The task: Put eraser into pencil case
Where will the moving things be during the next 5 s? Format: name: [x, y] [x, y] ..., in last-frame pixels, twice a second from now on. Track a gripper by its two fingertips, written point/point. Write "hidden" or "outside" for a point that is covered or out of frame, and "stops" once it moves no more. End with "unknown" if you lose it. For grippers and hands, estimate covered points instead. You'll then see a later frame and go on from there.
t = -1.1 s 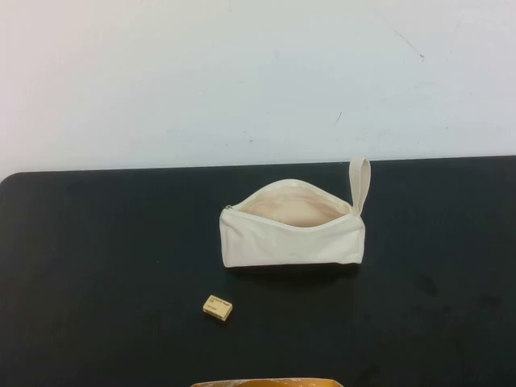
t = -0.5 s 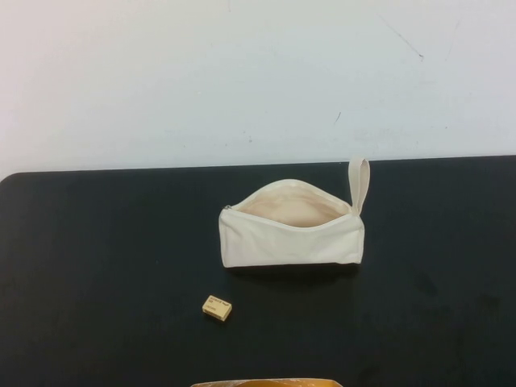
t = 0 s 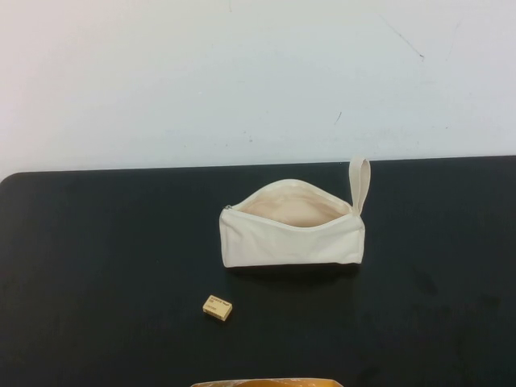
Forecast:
robot's left gripper: outside outside [10, 379]/[10, 379] [40, 288]/[40, 288] [60, 206]/[60, 206] [170, 256]/[178, 261] [201, 280]/[239, 299] [213, 298]/[247, 316] [218, 308]/[236, 318] [248, 201]/[270, 209] [305, 157]/[327, 165]

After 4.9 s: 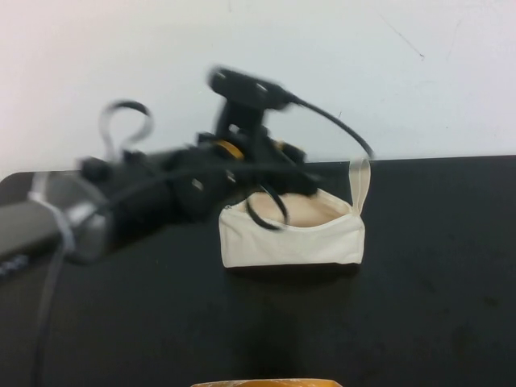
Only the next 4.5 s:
robot's left gripper: [299, 150]/[320, 158] [305, 172]/[328, 182] [282, 125]/[301, 132] [222, 171]/[223, 172] [130, 290]/[130, 290] [70, 363]/[70, 363] outside outside stops

